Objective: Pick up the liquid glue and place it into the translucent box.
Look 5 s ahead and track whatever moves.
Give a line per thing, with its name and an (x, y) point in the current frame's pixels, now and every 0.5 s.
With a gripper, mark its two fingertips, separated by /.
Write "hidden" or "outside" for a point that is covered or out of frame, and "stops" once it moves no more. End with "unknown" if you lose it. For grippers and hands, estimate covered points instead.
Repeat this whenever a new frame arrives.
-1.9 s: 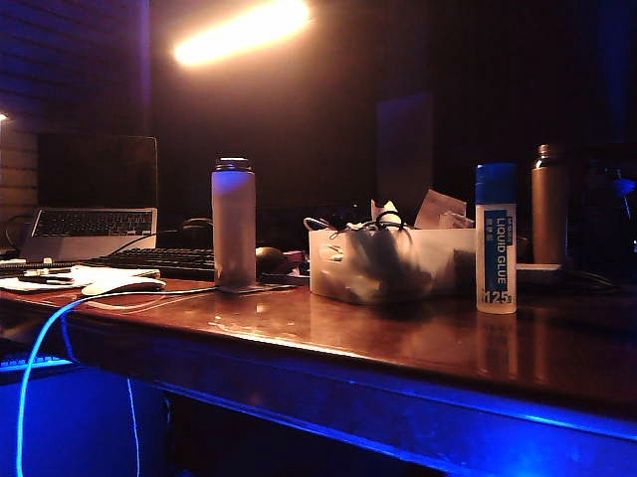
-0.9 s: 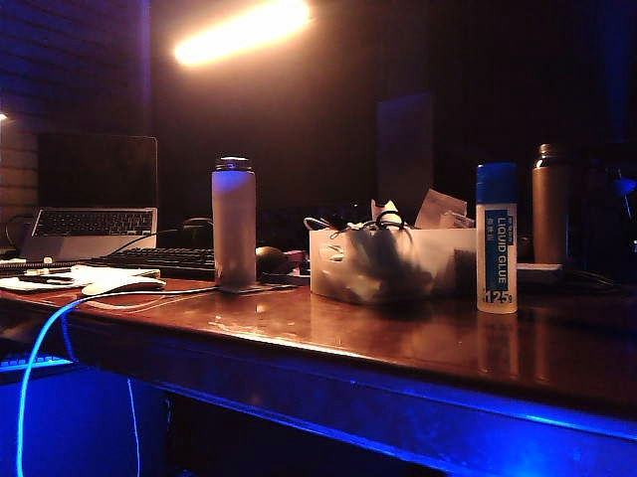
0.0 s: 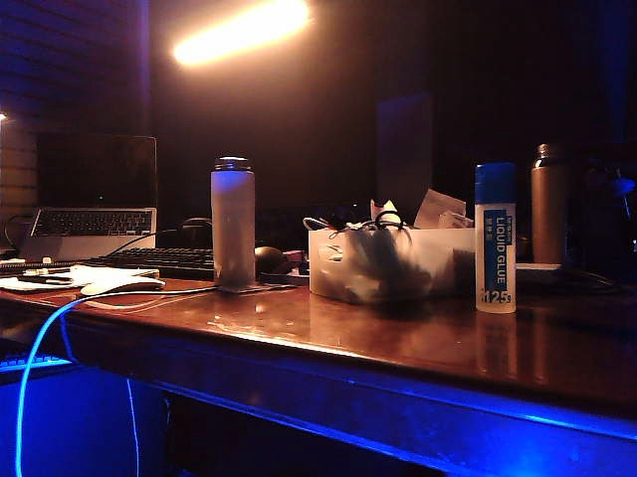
liquid glue bottle with blue cap: (496, 237) (496, 237) (496, 237) (496, 237) (496, 237) (496, 237) (499, 236) (483, 202) (454, 131) (393, 187) (397, 201)
robot's right gripper: outside (563, 118)/(571, 121) (465, 162)/(520, 176) (461, 185)/(518, 193) (470, 189)/(510, 193) (472, 187)/(511, 191) (482, 177)/(508, 179) (469, 144)/(494, 146) (448, 66)/(471, 69) (383, 133)/(404, 137) (378, 152)/(414, 158)

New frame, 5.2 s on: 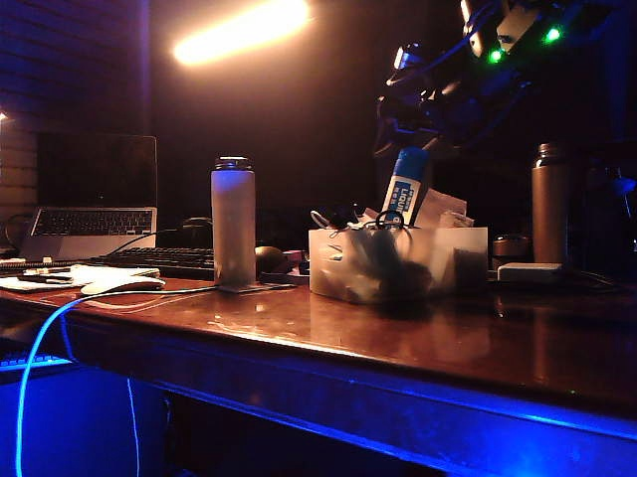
liquid glue bottle with blue cap: (399, 207) (416, 220) (429, 234) stops
robot's right gripper: (375, 152)/(419, 159) (400, 96)/(449, 96) (456, 124)/(458, 124) (520, 9)/(522, 9) (586, 41)/(589, 42) (629, 214)/(632, 215) outside outside stops

